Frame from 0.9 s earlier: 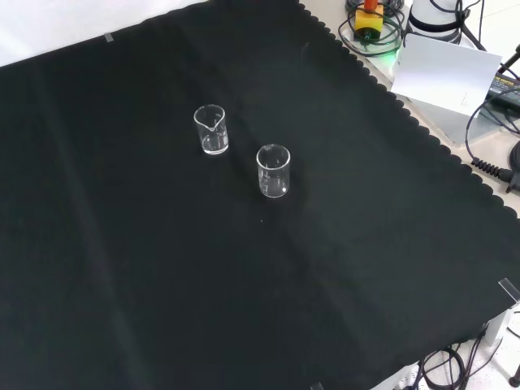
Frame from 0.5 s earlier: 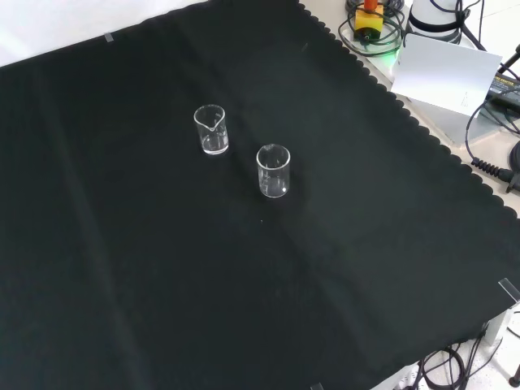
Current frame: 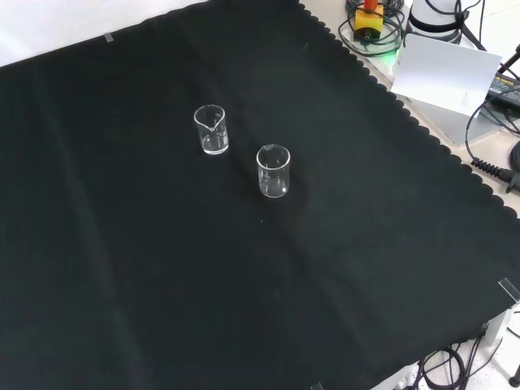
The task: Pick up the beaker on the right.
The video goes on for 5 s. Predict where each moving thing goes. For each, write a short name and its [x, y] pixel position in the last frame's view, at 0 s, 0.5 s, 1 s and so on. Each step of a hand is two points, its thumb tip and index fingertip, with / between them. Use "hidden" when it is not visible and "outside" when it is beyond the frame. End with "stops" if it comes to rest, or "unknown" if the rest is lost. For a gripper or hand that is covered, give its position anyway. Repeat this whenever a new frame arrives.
white and black robot hand: outside outside outside outside outside [203, 39]/[144, 24] [219, 75]/[161, 73] [228, 88]/[172, 93] [236, 99]/[180, 104] [236, 109]/[181, 115] [234, 117]/[181, 126]

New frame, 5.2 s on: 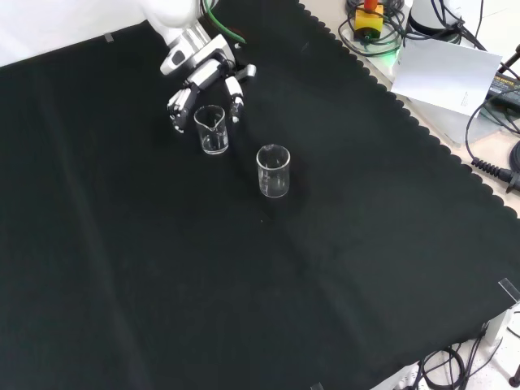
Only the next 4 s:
clear glass beaker: [212, 130] [212, 130] [212, 130] [212, 130] [212, 130] [211, 130] [209, 123] [206, 106] [204, 90]
white and black robot hand: [235, 121]/[181, 131] [236, 125]/[182, 137] [234, 123]/[181, 134] [234, 124]/[183, 136] [233, 127]/[184, 137] [231, 131]/[188, 139] [229, 126]/[189, 133] [228, 113]/[187, 117] [226, 99]/[185, 102]

